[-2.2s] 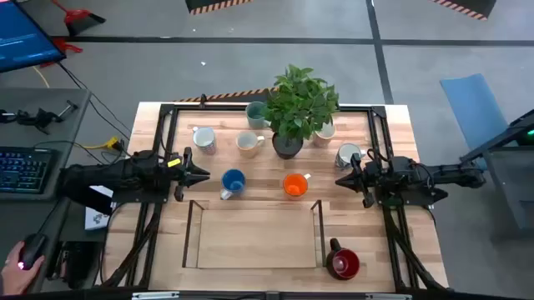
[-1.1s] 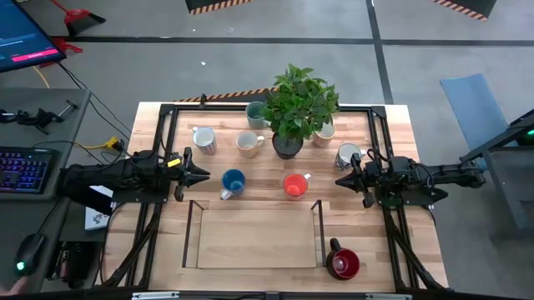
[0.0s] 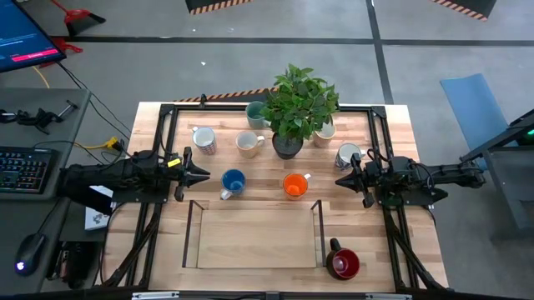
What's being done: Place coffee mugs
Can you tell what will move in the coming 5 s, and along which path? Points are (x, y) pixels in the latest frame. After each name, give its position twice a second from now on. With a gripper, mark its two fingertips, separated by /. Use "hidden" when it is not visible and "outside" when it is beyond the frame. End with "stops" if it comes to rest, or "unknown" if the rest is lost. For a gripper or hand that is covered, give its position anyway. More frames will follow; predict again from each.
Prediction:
robot's left gripper: (210, 175)/(209, 178) (210, 175)/(209, 178) (210, 174)/(209, 176) (209, 165)/(209, 167) (207, 150)/(207, 152) (204, 146)/(204, 148) stops
robot's right gripper: (335, 183)/(335, 183) (335, 181)/(335, 181) (335, 181)/(335, 181) (334, 178)/(334, 178) (337, 170)/(337, 170) (346, 153)/(346, 153) (364, 129)/(364, 129) (353, 133)/(357, 127) (351, 145)/(355, 139) (349, 154)/(353, 149) (344, 160)/(346, 155)

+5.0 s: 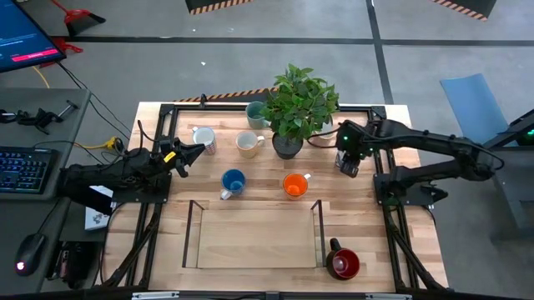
blue patterned white mug: (349, 157) (349, 157) (349, 157) (347, 157) (339, 162) (317, 170) (293, 183) hidden hidden hidden hidden
robot's right gripper: (344, 160)/(346, 155) (343, 166)/(345, 161) (343, 167)/(345, 162) (343, 167)/(343, 167) (337, 171)/(337, 170) (321, 169)/(321, 169) (281, 206)/(281, 206) (278, 230)/(278, 230) (289, 229)/(289, 229) (295, 229)/(295, 229) (294, 231)/(295, 230)

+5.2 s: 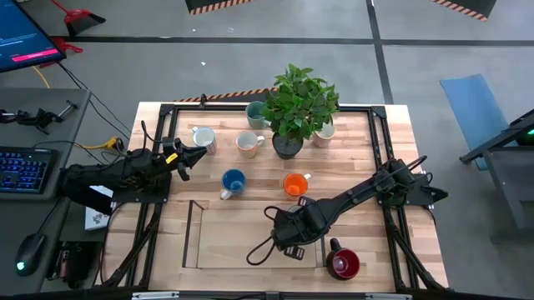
robot's right gripper: (294, 232)/(295, 228) (295, 226)/(296, 220) (307, 175)/(310, 168) (349, 146)/(354, 143) (344, 142)/(349, 139) (341, 131)/(345, 130) (346, 137)/(351, 136) (375, 131)/(381, 131) (349, 114)/(354, 115) (332, 116)/(337, 117) (332, 126)/(337, 126)

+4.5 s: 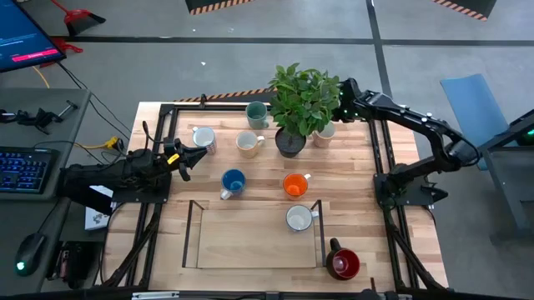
tall pale pink mug: (324, 133) (324, 133) (324, 133) (324, 133) (325, 134) (337, 128) (359, 123) (361, 136) (341, 156) (315, 176) (276, 187)
robot's right gripper: (332, 116)/(337, 117) (332, 126)/(337, 126) (331, 127)/(336, 126) (330, 133)/(335, 132) (332, 131)/(333, 131) (344, 126)/(344, 126) (377, 121)/(377, 121) (379, 140)/(379, 140) (359, 156)/(359, 156) (319, 168)/(319, 168) (280, 180)/(280, 180)

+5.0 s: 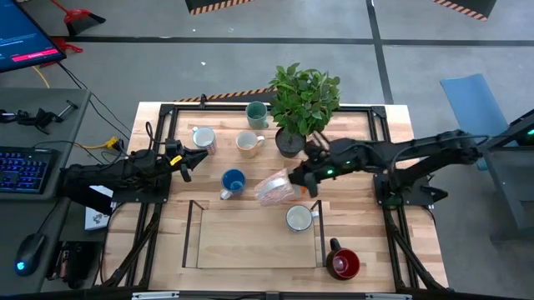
tall pale pink mug: (276, 187) (259, 198) (260, 207) (261, 215) (264, 221) (268, 224) stops
robot's right gripper: (280, 180)/(280, 180) (261, 188)/(261, 188) (251, 204)/(251, 204) (260, 212)/(260, 212) (269, 213)/(269, 213) (270, 216)/(270, 216) (271, 215)/(271, 215) (271, 215)/(271, 215) (271, 216)/(272, 213) (272, 216)/(274, 210) (276, 197)/(277, 190)

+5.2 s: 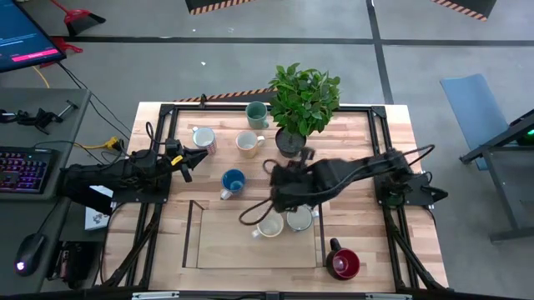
robot's left gripper: (207, 151)/(208, 153) (201, 138)/(203, 140) (185, 114)/(187, 118) (197, 126)/(201, 130) (206, 135)/(210, 141) (207, 141)/(212, 147) (208, 146)/(212, 152) (209, 150)/(210, 150) (218, 145)/(218, 145) (224, 180)/(224, 180) (216, 218)/(216, 219)
robot's right gripper: (284, 175)/(286, 168) (328, 152)/(333, 148) (333, 152)/(338, 149) (353, 138)/(359, 135) (364, 150)/(369, 148) (358, 155)/(363, 153) (355, 155)/(360, 153) (354, 155)/(359, 153) (353, 154)/(358, 153) (347, 157)/(352, 155) (343, 160)/(348, 158)

